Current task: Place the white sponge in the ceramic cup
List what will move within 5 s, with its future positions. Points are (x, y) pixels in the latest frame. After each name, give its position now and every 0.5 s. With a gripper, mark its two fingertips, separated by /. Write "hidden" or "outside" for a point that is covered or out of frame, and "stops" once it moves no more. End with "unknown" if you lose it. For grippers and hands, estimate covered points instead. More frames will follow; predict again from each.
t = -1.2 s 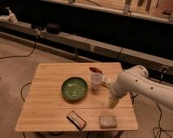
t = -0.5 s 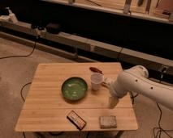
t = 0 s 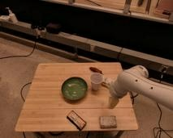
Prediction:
robot's right gripper: (110, 106)/(108, 86) (110, 106)/(108, 86) (110, 107)/(108, 86) (119, 114)/(118, 94) (125, 116)/(123, 96) (119, 119)/(114, 98) (117, 122)/(111, 100) (118, 128)/(113, 106) (117, 133)/(111, 111) (118, 133)/(112, 112) (114, 129)/(111, 115)

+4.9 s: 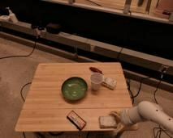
white sponge: (108, 122) (107, 122) (110, 114) (120, 100) (121, 87) (113, 77) (106, 74) (100, 72) (94, 74) (95, 75) (96, 76)
robot's right gripper: (115, 129)/(112, 114) (113, 123)/(112, 120) (117, 115)/(117, 113) (129, 101)/(129, 100) (127, 88)/(127, 87) (119, 79)/(119, 78) (111, 74)/(111, 73) (104, 73)/(104, 72) (101, 79)/(99, 71) (103, 83)/(99, 68) (105, 84)/(102, 69)

